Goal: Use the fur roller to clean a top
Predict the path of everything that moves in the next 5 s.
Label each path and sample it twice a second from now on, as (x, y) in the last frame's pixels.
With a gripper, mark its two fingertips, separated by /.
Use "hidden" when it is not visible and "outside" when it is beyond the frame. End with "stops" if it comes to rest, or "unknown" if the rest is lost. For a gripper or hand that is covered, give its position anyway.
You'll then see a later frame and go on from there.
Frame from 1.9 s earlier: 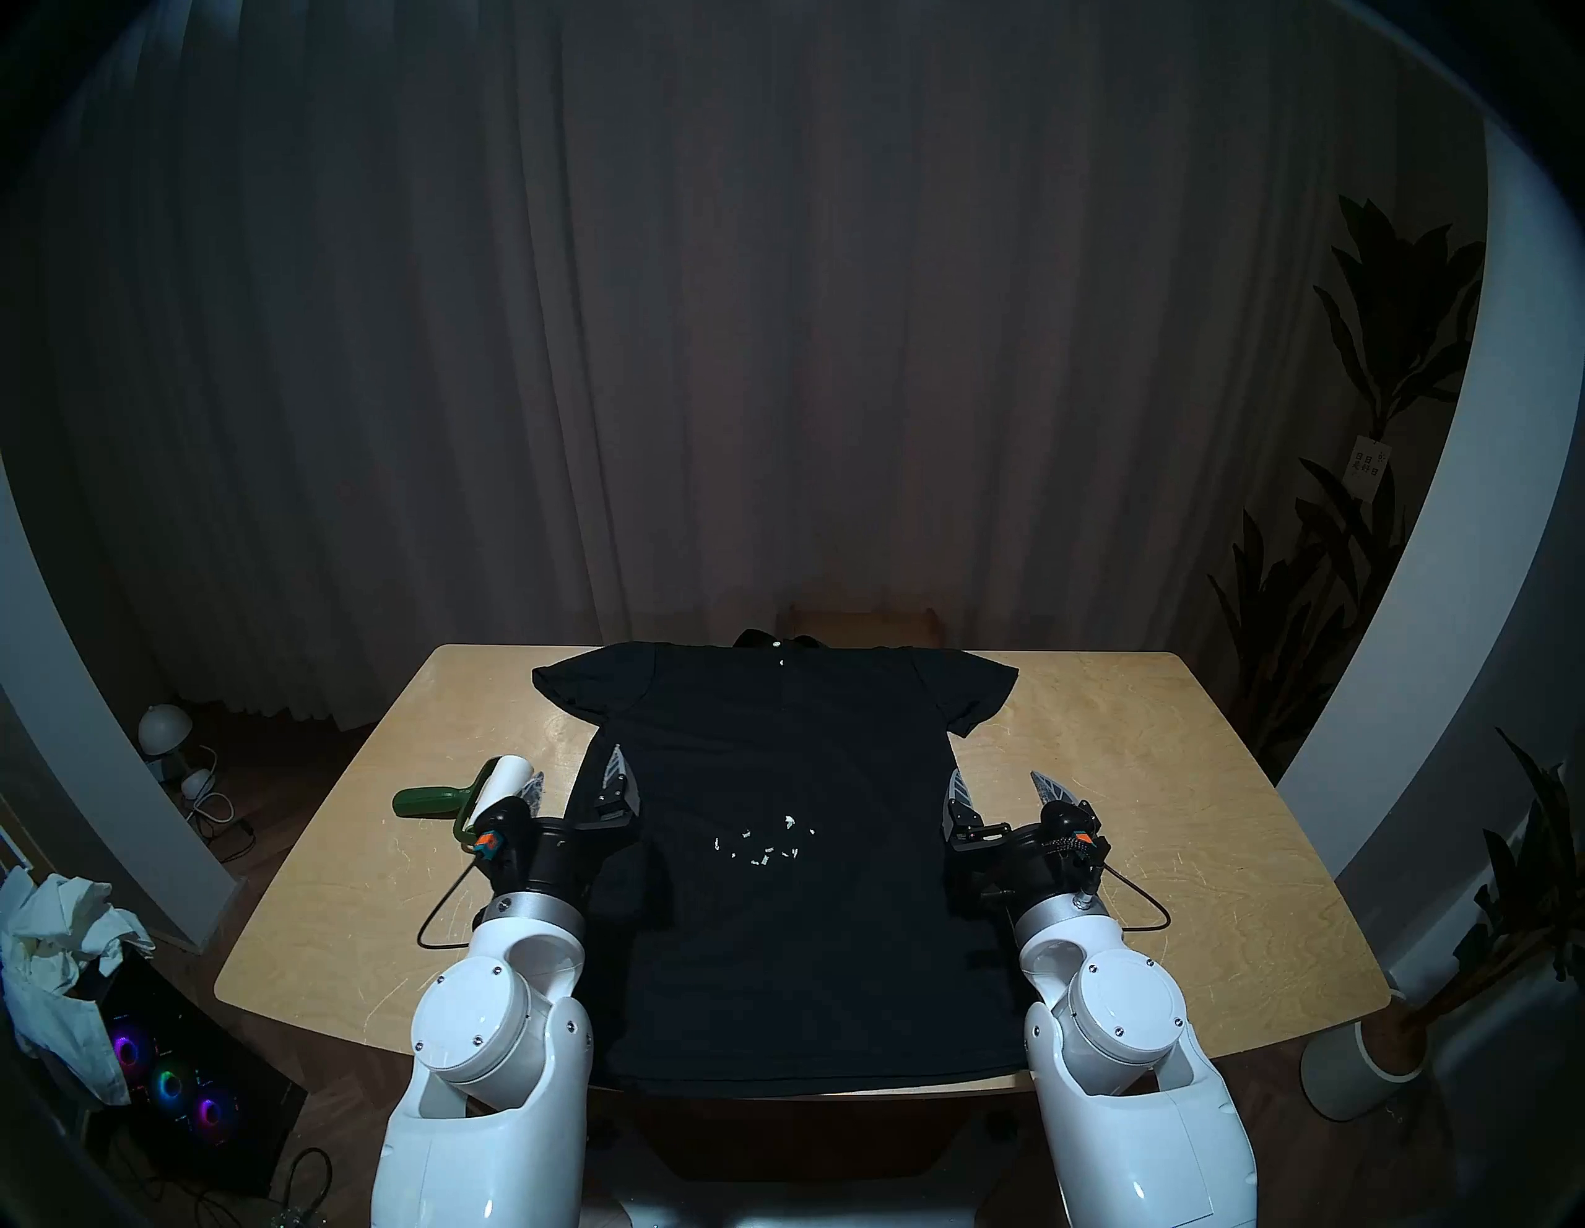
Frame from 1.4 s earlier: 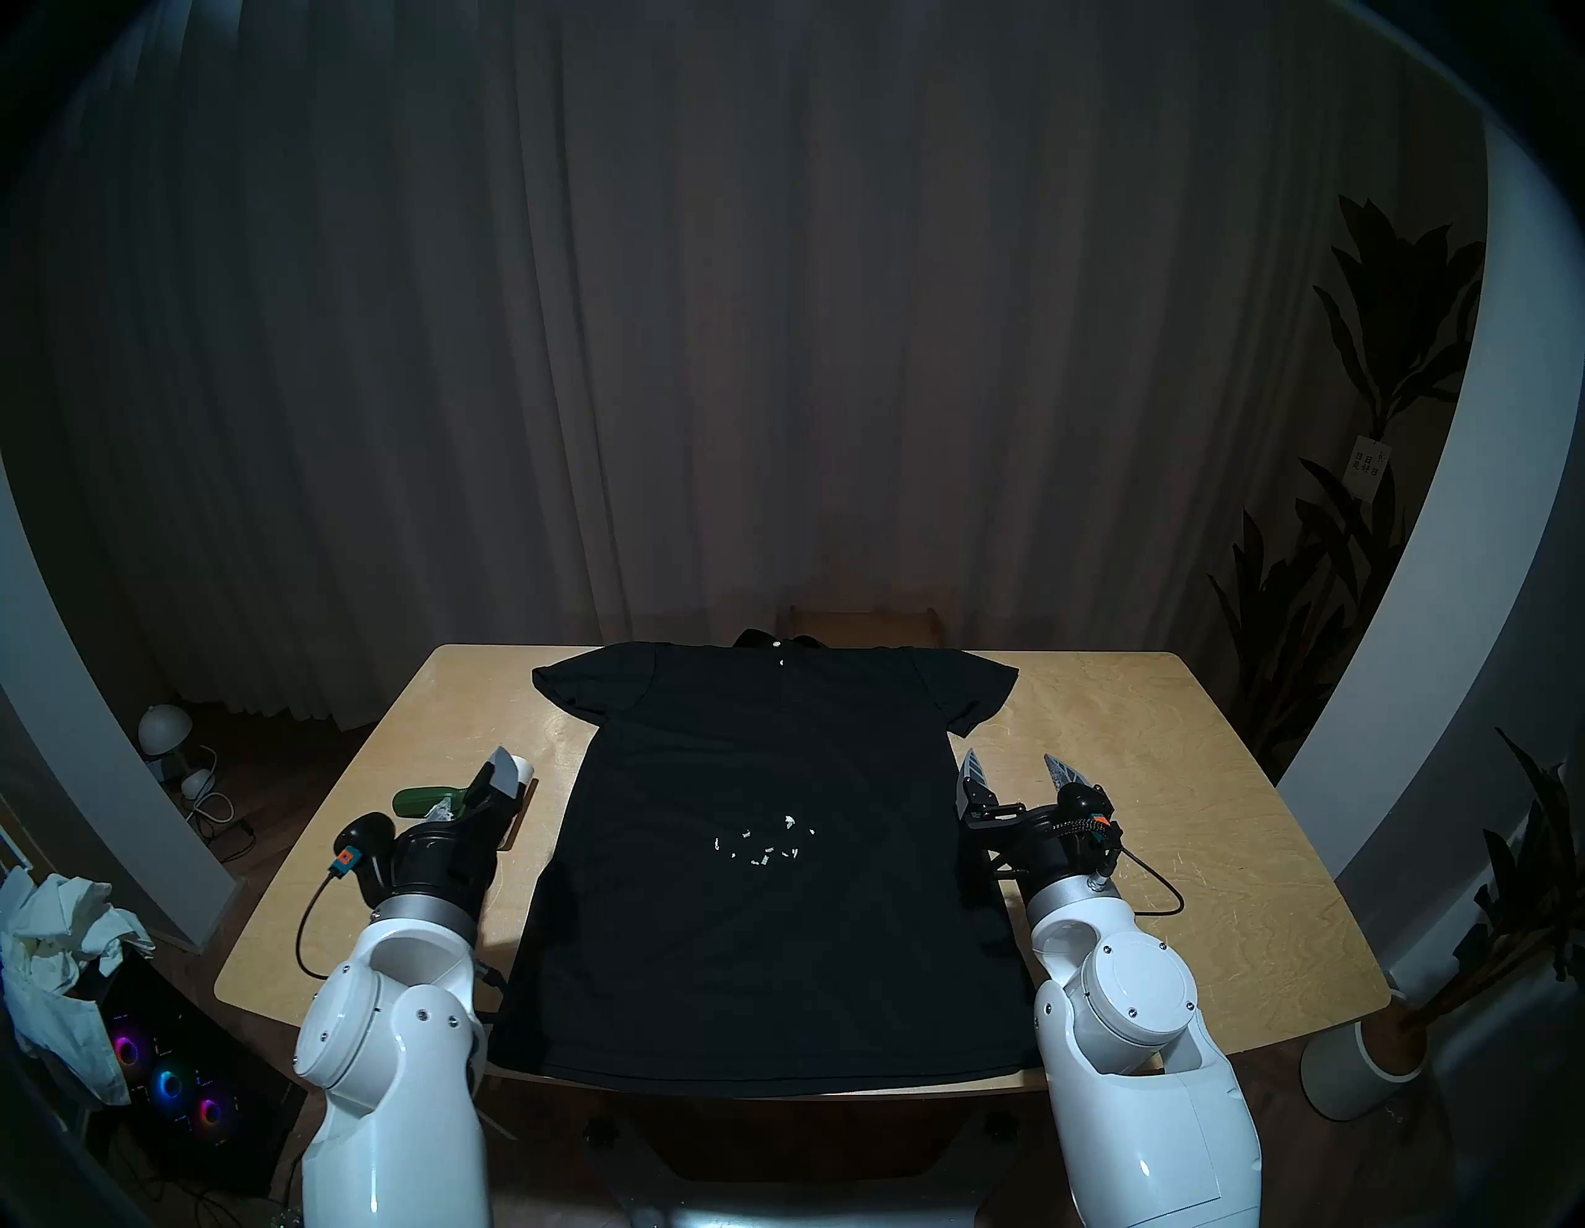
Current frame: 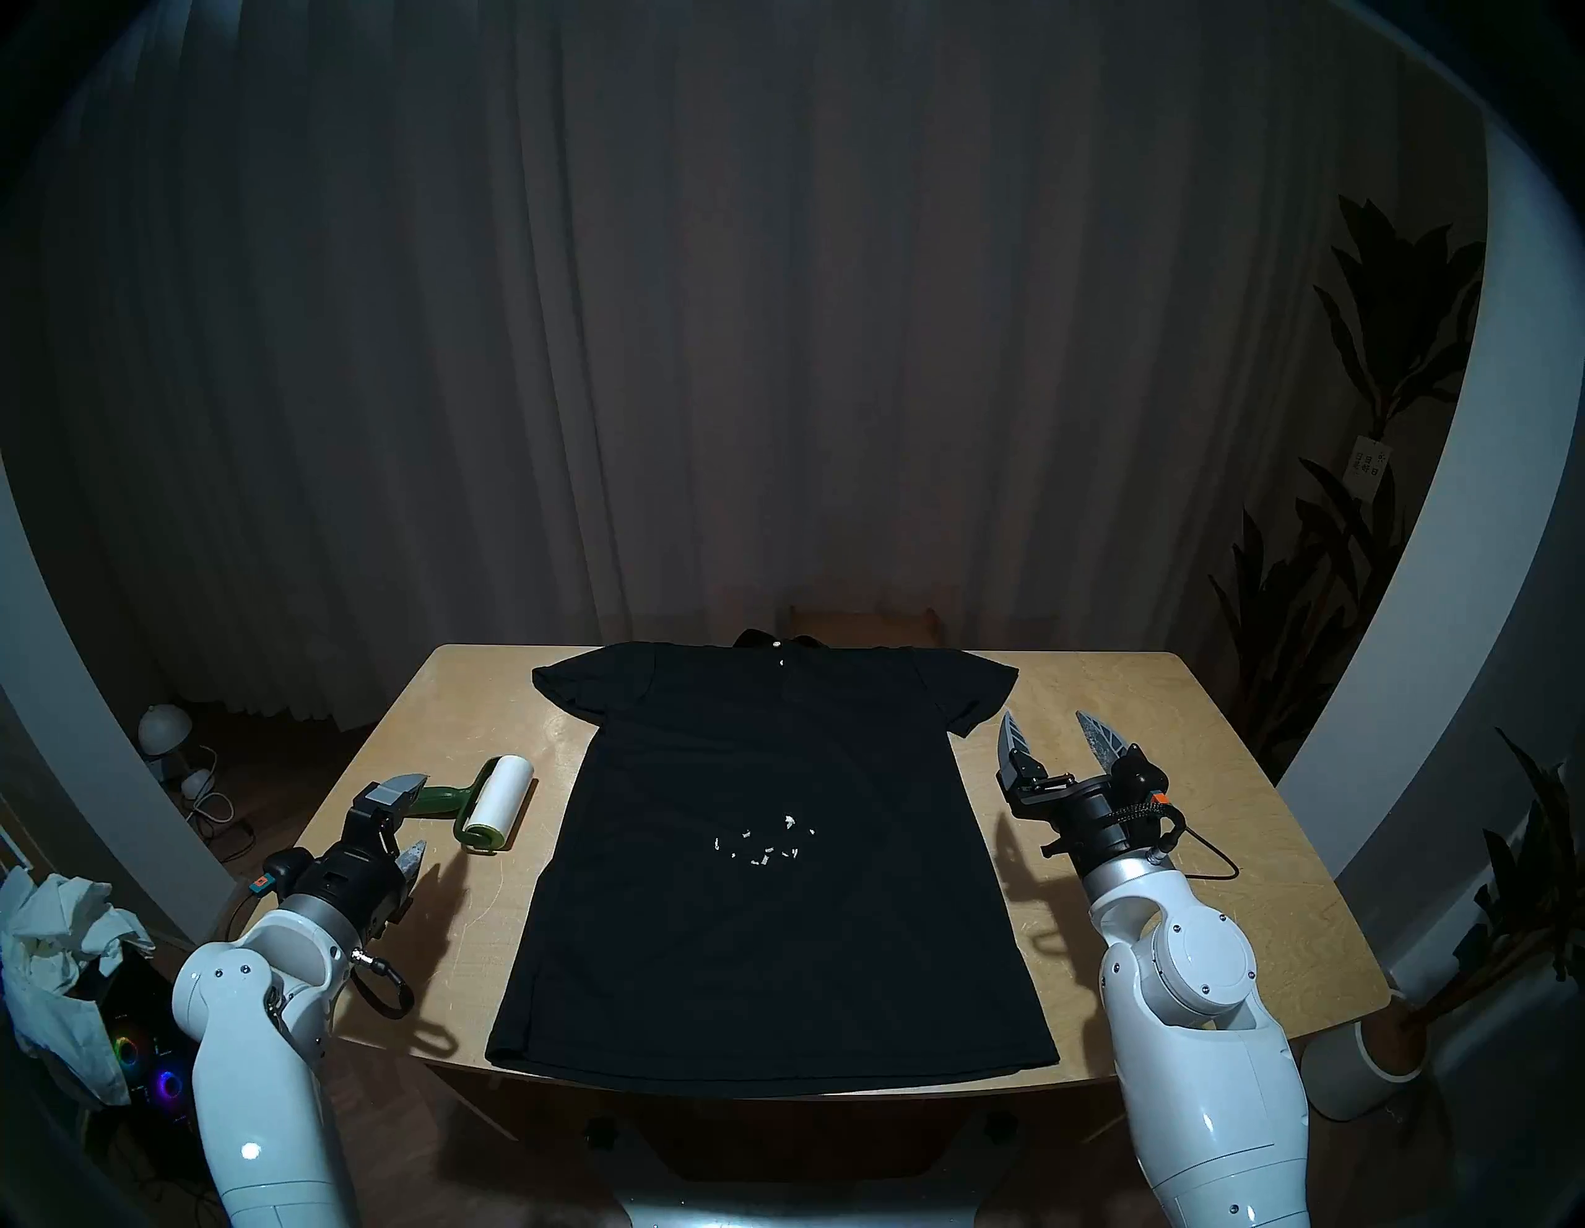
robot's left gripper: (426, 838)/(427, 779) (416, 843)/(413, 781) (433, 825)/(426, 764) (427, 824)/(418, 762) (428, 828)/(414, 765) (444, 823)/(431, 761) (446, 811)/(434, 750) (447, 802)/(436, 743) (450, 796)/(438, 740) (457, 790)/(444, 735) (460, 783)/(448, 732)

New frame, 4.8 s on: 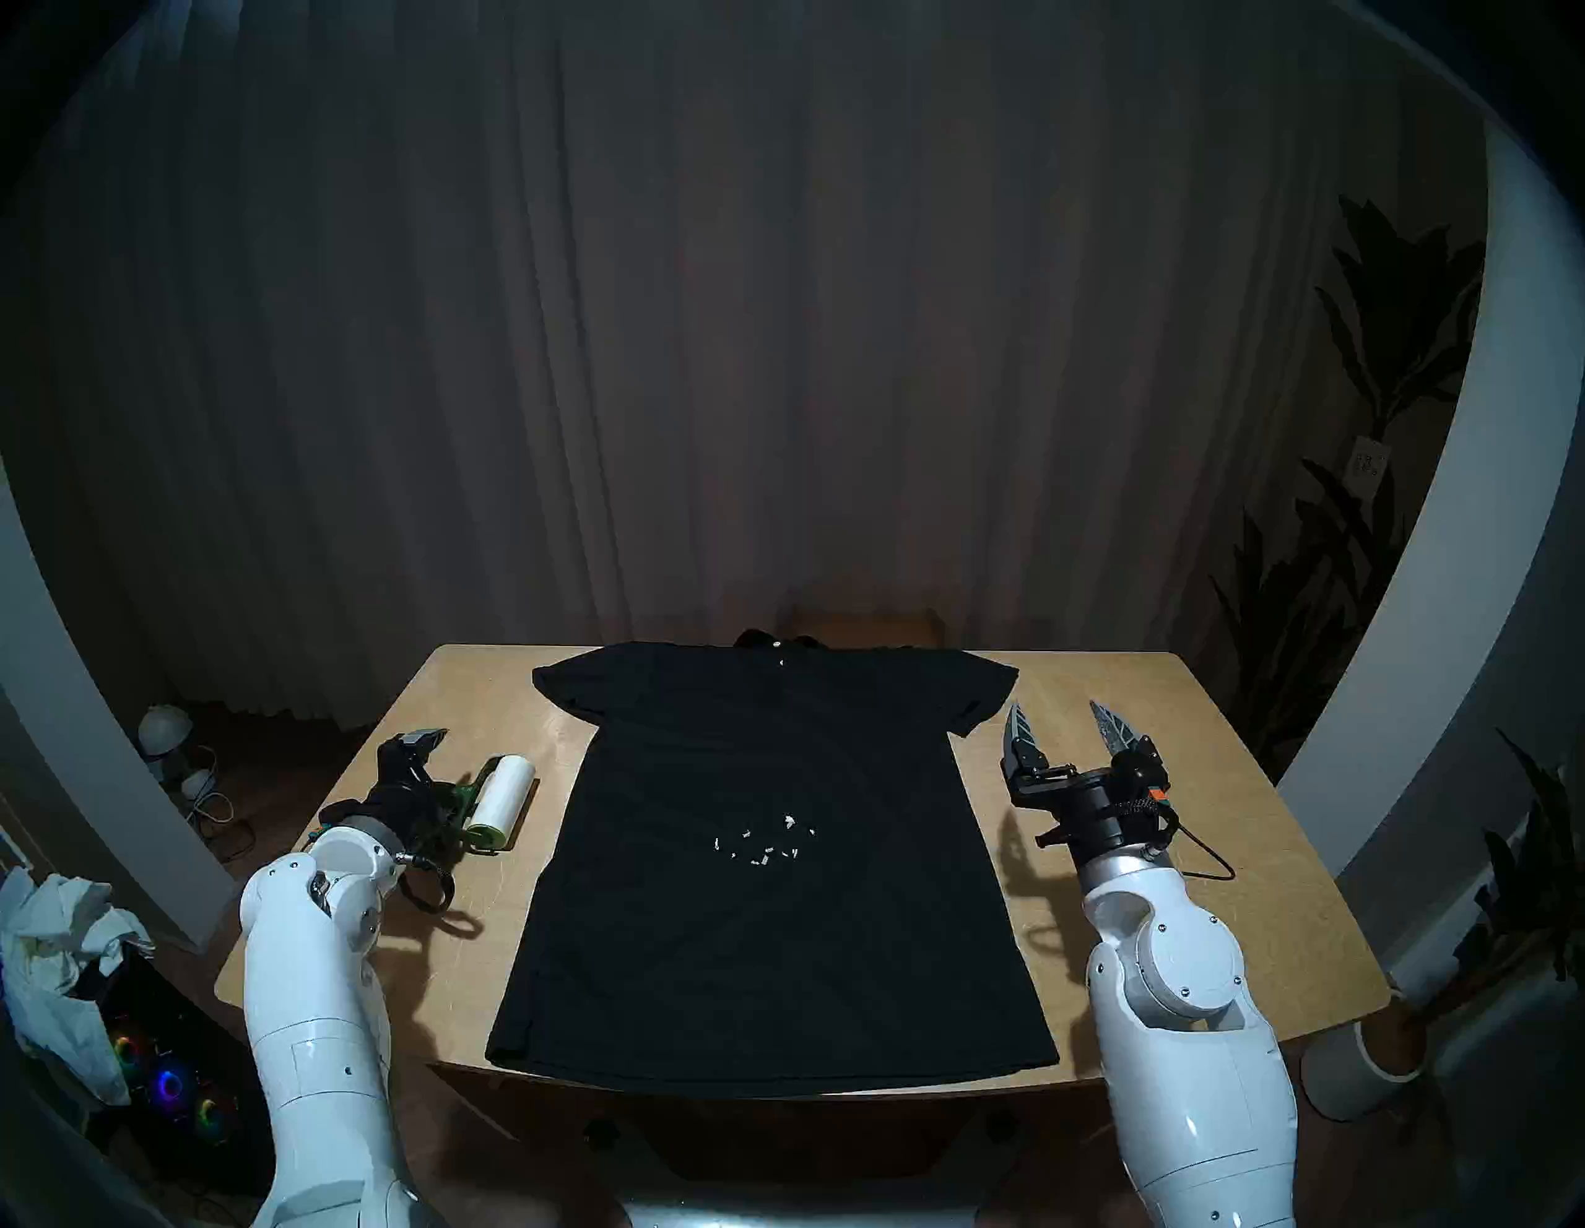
green-handled lint roller: (475, 802) (475, 802) (480, 797) (485, 783) (468, 752) (509, 740) (567, 734) (623, 735) (672, 745) (695, 756) (708, 770)
robot's left gripper: (460, 786)/(447, 734) (459, 780)/(447, 728) (457, 773)/(448, 732) (456, 760)/(455, 748) (441, 730)/(441, 719) (460, 686)/(458, 677) (528, 681)/(527, 672) (603, 689)/(604, 679) (647, 702)/(650, 692) (670, 711)/(673, 702) (681, 724)/(686, 714)
robot's right gripper: (1086, 703)/(1015, 702) (1091, 698)/(1019, 698) (1094, 698)/(1023, 698) (1098, 700)/(1027, 699) (1105, 704)/(1035, 700) (1090, 718)/(1020, 722) (1057, 755)/(987, 767) (1029, 761)/(962, 778) (1029, 764)/(965, 781) (1010, 766)/(945, 790) (1007, 784)/(944, 809)

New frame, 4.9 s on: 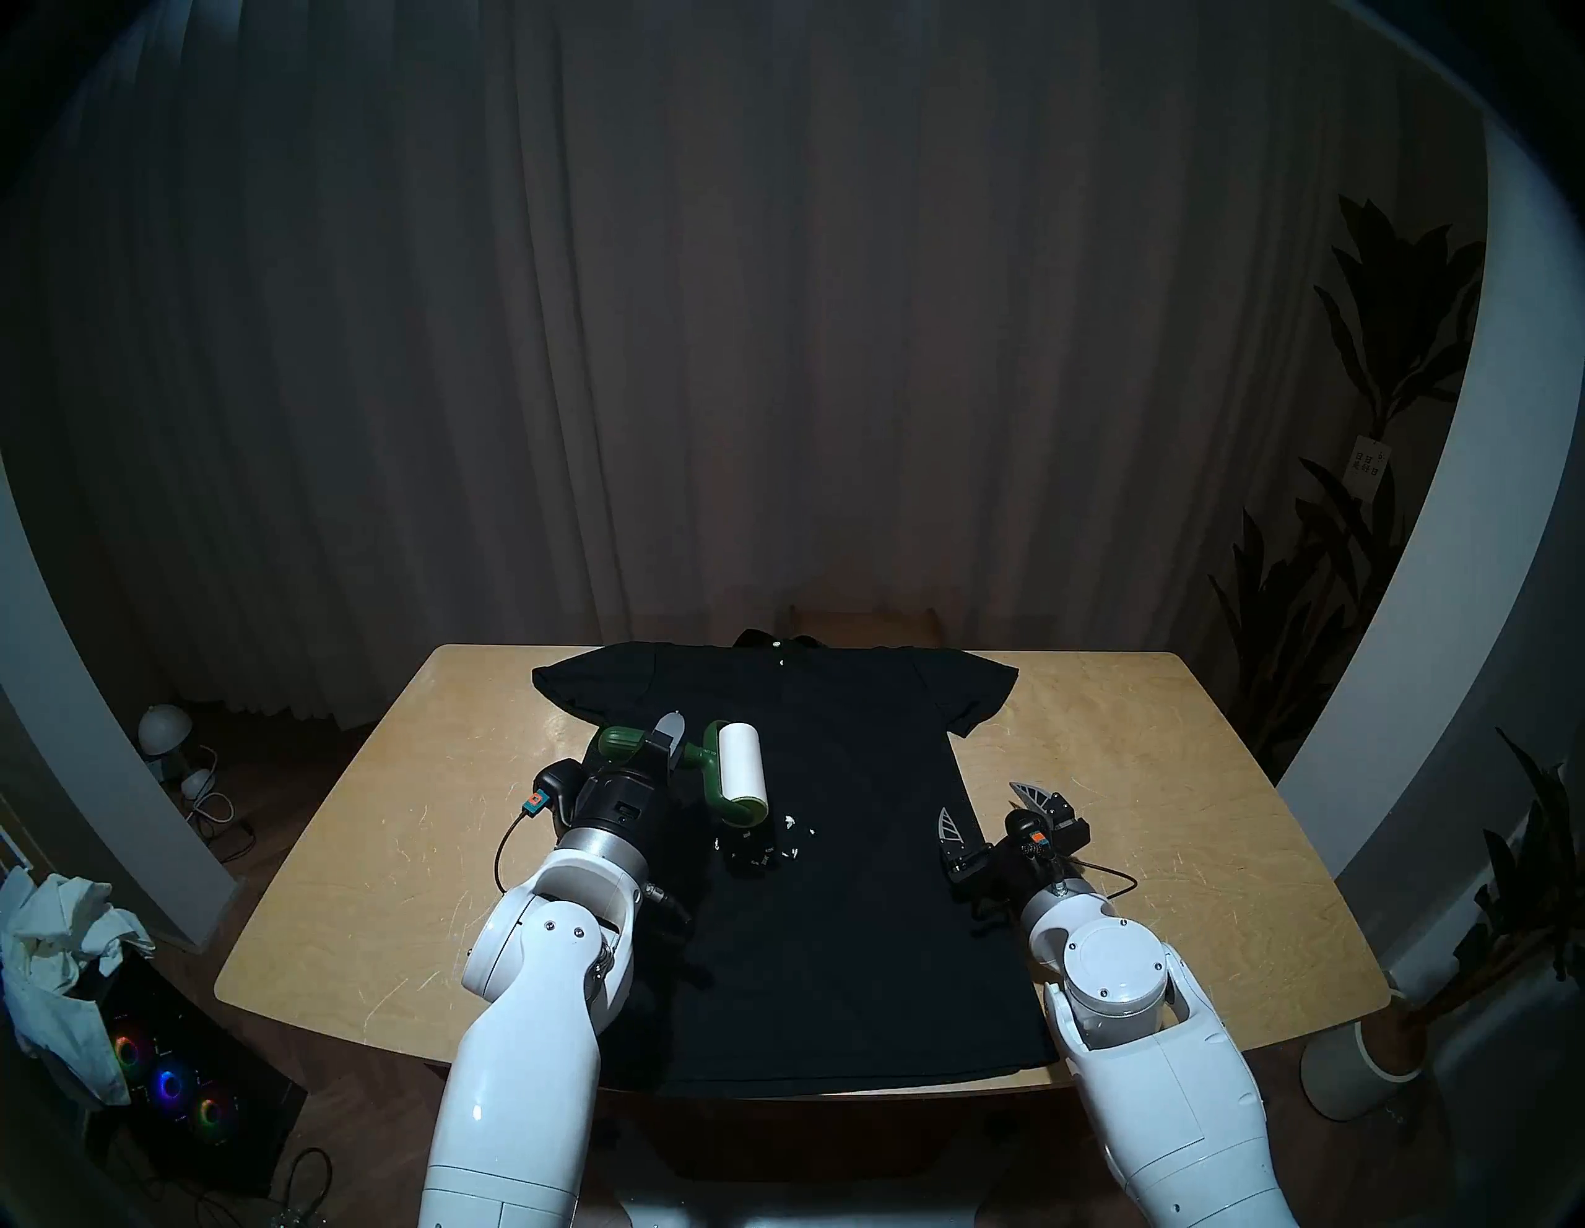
green-handled lint roller: (703, 767) (726, 780) (761, 797) (792, 802) (813, 803) (825, 812) (822, 815) (812, 815) (800, 818) (783, 822) (763, 827)
robot's left gripper: (678, 722)/(682, 713) (694, 734)/(699, 724) (746, 748)/(753, 740) (768, 763)/(777, 756) (798, 744)/(808, 737) (808, 761)/(818, 755) (806, 762)/(816, 757) (794, 768)/(804, 763) (781, 780)/(792, 774) (761, 790)/(772, 784) (744, 801)/(755, 795)

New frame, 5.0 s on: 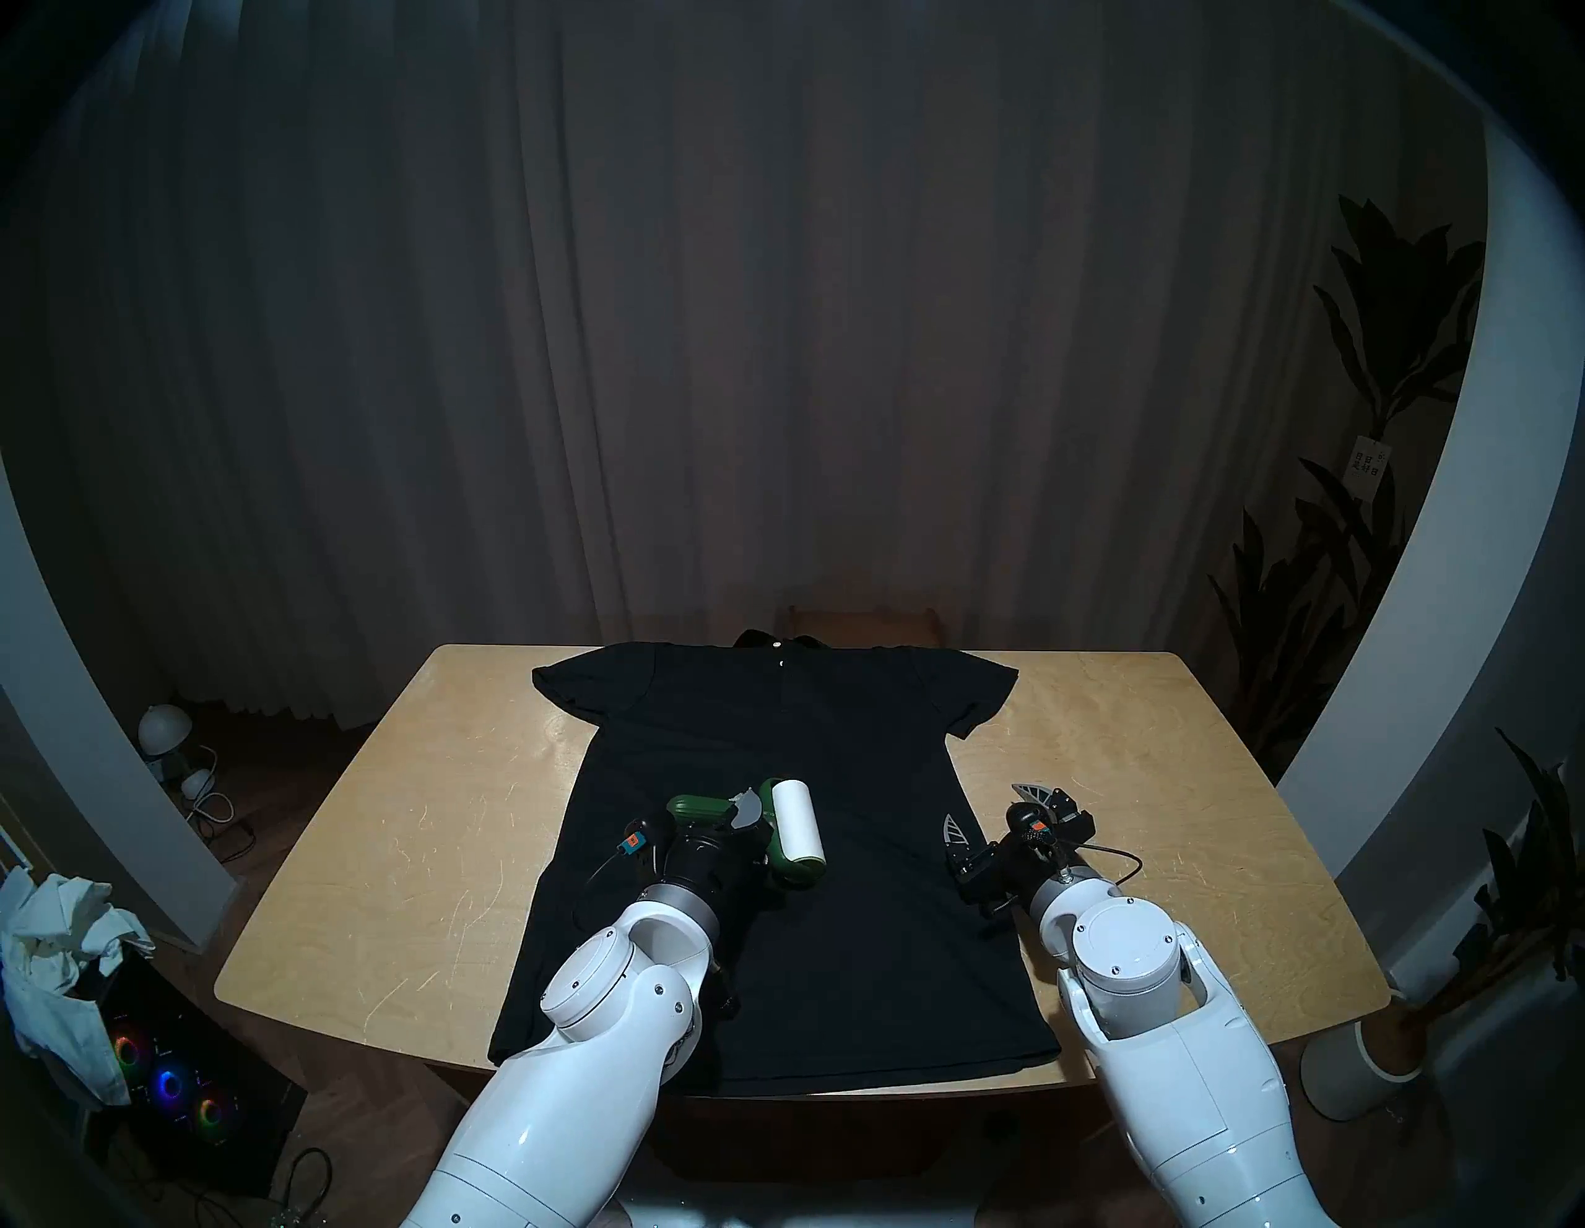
green-handled lint roller: (763, 827) (741, 824) (721, 822) (695, 822) (669, 822) (636, 820) (623, 819) (616, 822) (604, 808) (592, 809) (547, 798)
robot's left gripper: (744, 801)/(755, 795) (722, 802)/(731, 797) (704, 798)/(711, 793) (681, 794)/(688, 789) (655, 795)/(660, 790) (621, 794)/(624, 789) (610, 792)/(611, 788) (605, 794)/(607, 790) (586, 781)/(589, 776) (585, 784)/(590, 780) (531, 776)/(536, 772)
robot's right gripper: (1009, 789)/(949, 818) (1012, 783)/(951, 813) (1017, 782)/(957, 811) (1018, 782)/(959, 811) (1018, 782)/(958, 811) (1017, 782)/(958, 811) (1020, 781)/(961, 810) (1023, 781)/(963, 810) (1044, 779)/(984, 806) stops

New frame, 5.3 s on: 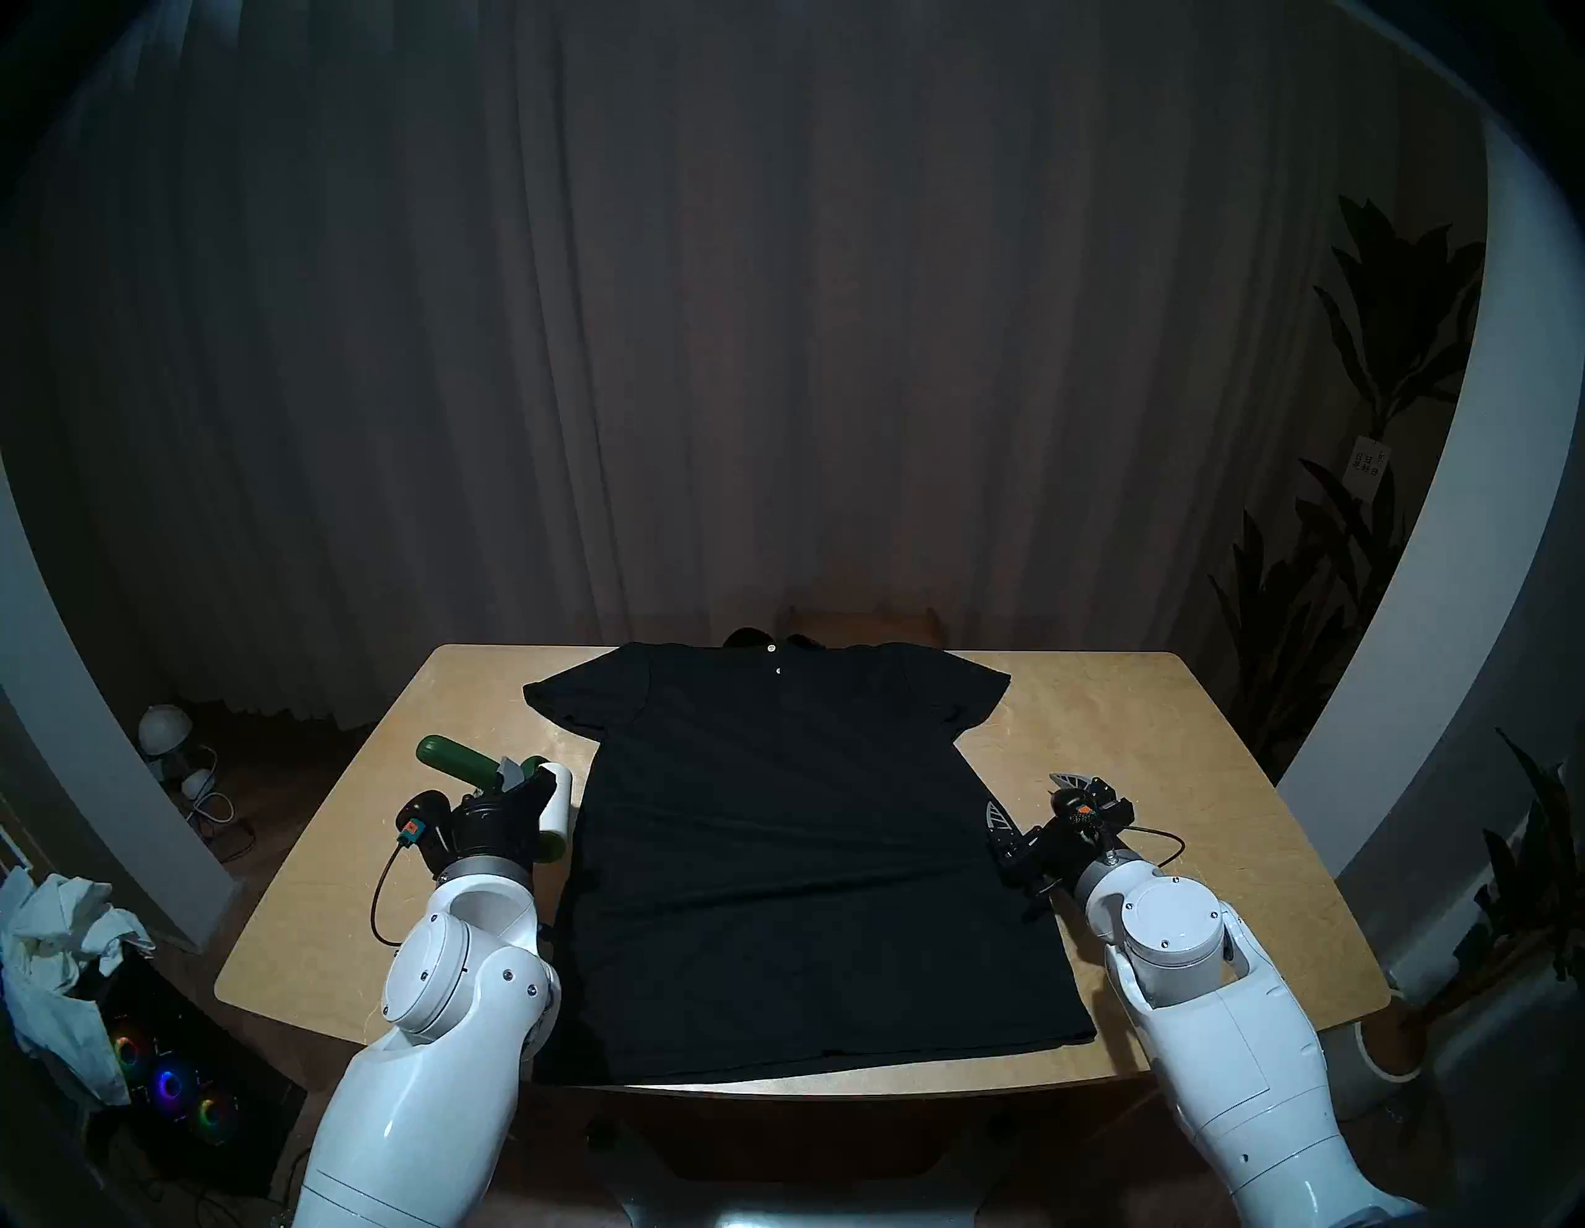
green-handled lint roller: (515, 790) (474, 763) (461, 771) (466, 794) (475, 789) (480, 784) (482, 784) (485, 786) (485, 790) (484, 801) (483, 807)
robot's left gripper: (503, 766)/(508, 762) (449, 730)/(451, 725) (450, 753)/(450, 748) (460, 775)/(458, 771) (463, 772)/(461, 767) (477, 768)/(476, 763) (471, 772)/(470, 766) (476, 781)/(476, 776) (479, 784)/(479, 779) (470, 796)/(470, 781) (453, 814)/(453, 756)
robot's right gripper: (1046, 779)/(989, 806) (1043, 802)/(985, 821) (1056, 748)/(996, 759) (1097, 738)/(1036, 740) (1116, 713)/(1054, 710) (1134, 705)/(1071, 697) (1138, 706)/(1075, 698) (1139, 712)/(1076, 703) (1144, 713)/(1082, 704) (1166, 718)/(1102, 707) (1168, 715)/(1104, 704)

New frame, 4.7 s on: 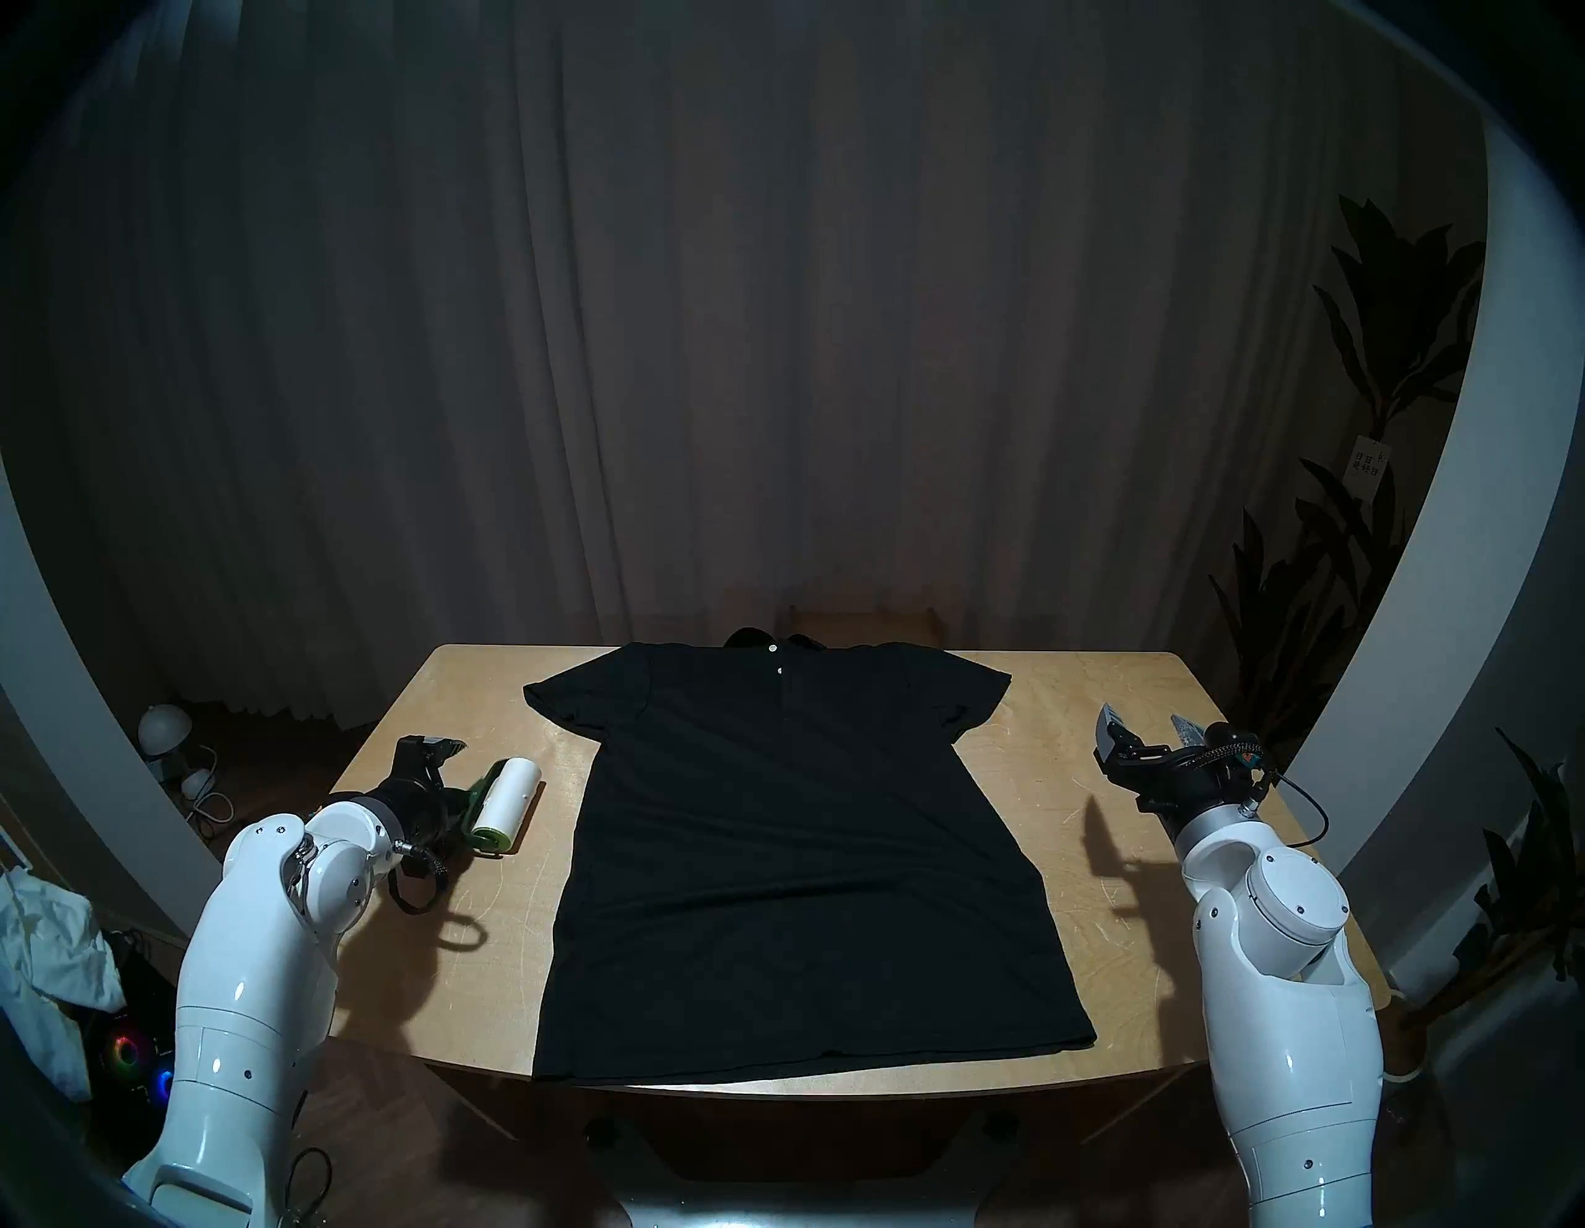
robot's left gripper: (466, 792)/(466, 764) (448, 825)/(447, 764) (457, 817)/(458, 753) (495, 814)/(500, 752) (550, 869)/(562, 813) (565, 990)/(589, 942) (576, 994)/(624, 972) (613, 991)/(668, 992) (623, 999)/(649, 1001) (617, 1030)/(626, 1030) (604, 1037)/(606, 1037)
robot's right gripper: (1168, 717)/(1104, 706) (1164, 716)/(1100, 707) (1131, 732)/(1068, 728) (1118, 794)/(1056, 796) (1131, 822)/(1070, 828) (1131, 871)/(1073, 887) (1111, 885)/(1057, 907) (1098, 889)/(1042, 916) (1103, 899)/(1047, 928) (1118, 916)/(1065, 949) (1134, 920)/(1084, 956)

